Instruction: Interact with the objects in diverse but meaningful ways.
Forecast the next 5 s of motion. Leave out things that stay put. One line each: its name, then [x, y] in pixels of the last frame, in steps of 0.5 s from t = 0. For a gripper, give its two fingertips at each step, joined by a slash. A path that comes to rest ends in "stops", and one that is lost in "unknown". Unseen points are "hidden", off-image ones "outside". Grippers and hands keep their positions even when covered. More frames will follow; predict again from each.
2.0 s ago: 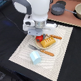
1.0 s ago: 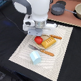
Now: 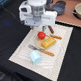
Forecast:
red tomato: [42, 35] [40, 38] [40, 38] [41, 35] [41, 36] [41, 36] [39, 39] [40, 37] stops
gripper: [35, 28]/[41, 29] [33, 26]/[45, 26] [35, 27]/[45, 22] [36, 29]/[44, 22] [36, 31]/[44, 25] [36, 32]/[43, 26] [37, 33]/[43, 26] [38, 34]/[43, 27] [38, 36]/[43, 28] [37, 37]/[43, 30] [37, 40]/[42, 32]

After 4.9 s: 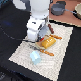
red tomato: [40, 37] hidden hidden hidden hidden hidden [51, 19] [48, 19] [44, 21] [39, 23] hidden
gripper: [37, 39]/[43, 31] [37, 42]/[42, 34] [37, 42]/[43, 35] [38, 41]/[42, 36] [39, 40]/[42, 36] [45, 32]/[47, 28] [50, 20]/[52, 16] [48, 19]/[50, 15] [44, 21]/[46, 17] [39, 25]/[41, 21] [37, 26]/[39, 23]

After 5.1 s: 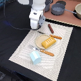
gripper: [37, 27]/[40, 22] [38, 25]/[42, 19] [41, 19]/[45, 13] [42, 16]/[47, 9] [45, 10]/[50, 3] [44, 17]/[49, 8] [43, 33]/[43, 22] [43, 46]/[38, 34] [41, 54]/[35, 42] [40, 55]/[34, 43] [38, 58]/[33, 46]

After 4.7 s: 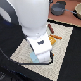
gripper: [39, 56]/[34, 44] [37, 60]/[33, 48] [36, 62]/[32, 51] [35, 61]/[33, 54] [32, 62]/[30, 54] [20, 62]/[19, 51] [12, 55]/[12, 44] [14, 54]/[14, 44] [18, 52]/[17, 42] [20, 47]/[19, 39] [21, 42]/[19, 34]

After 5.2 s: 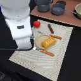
light blue carton: hidden hidden [21, 31] [21, 29] [21, 31] [22, 32] stops
gripper: [21, 40]/[19, 32] [21, 36]/[19, 29] [21, 32]/[19, 26] [21, 31]/[19, 26] [22, 32]/[20, 27] [22, 33]/[20, 28] [23, 34]/[19, 27] [26, 29]/[23, 21] [29, 16]/[27, 9] [32, 14]/[32, 7] [31, 16]/[33, 9]

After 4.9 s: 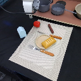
red tomato: [37, 24] [37, 24] [37, 24] [37, 24] [37, 24] [37, 24] [37, 24] [37, 24] [37, 24] [38, 22] [41, 18]
gripper: [31, 16]/[33, 9] [31, 18]/[34, 11] [32, 20]/[37, 13] [32, 21]/[38, 14] [34, 22]/[40, 15] [36, 24]/[41, 17] [35, 25]/[40, 19] [35, 26]/[40, 20] [35, 26]/[40, 20] [37, 25]/[40, 22] [39, 22]/[42, 19]

